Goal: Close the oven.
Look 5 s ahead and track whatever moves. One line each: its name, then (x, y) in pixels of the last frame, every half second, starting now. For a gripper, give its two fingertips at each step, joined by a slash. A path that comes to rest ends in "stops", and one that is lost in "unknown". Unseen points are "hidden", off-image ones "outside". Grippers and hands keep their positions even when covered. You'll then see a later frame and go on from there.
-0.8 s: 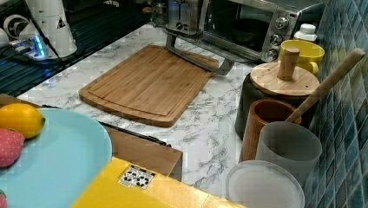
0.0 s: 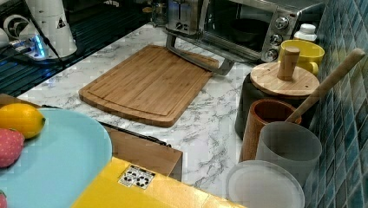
black robot gripper: outside outside outside (186, 45)/(189, 43) (189, 45)/(192, 42) (193, 44)/(196, 40) (196, 43)/(200, 39) (200, 53)/(203, 50) (201, 59)/(204, 56) (198, 59)/(202, 56) (196, 59)/(200, 56)

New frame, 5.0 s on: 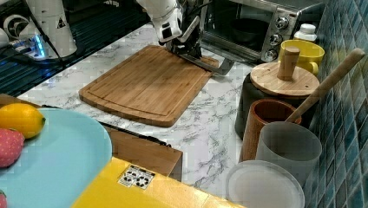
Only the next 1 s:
toaster oven glass door: (212, 49) (220, 38) (229, 28)
black robot gripper: (196, 59)/(200, 56) (205, 35)/(209, 32) (210, 20)/(215, 17)

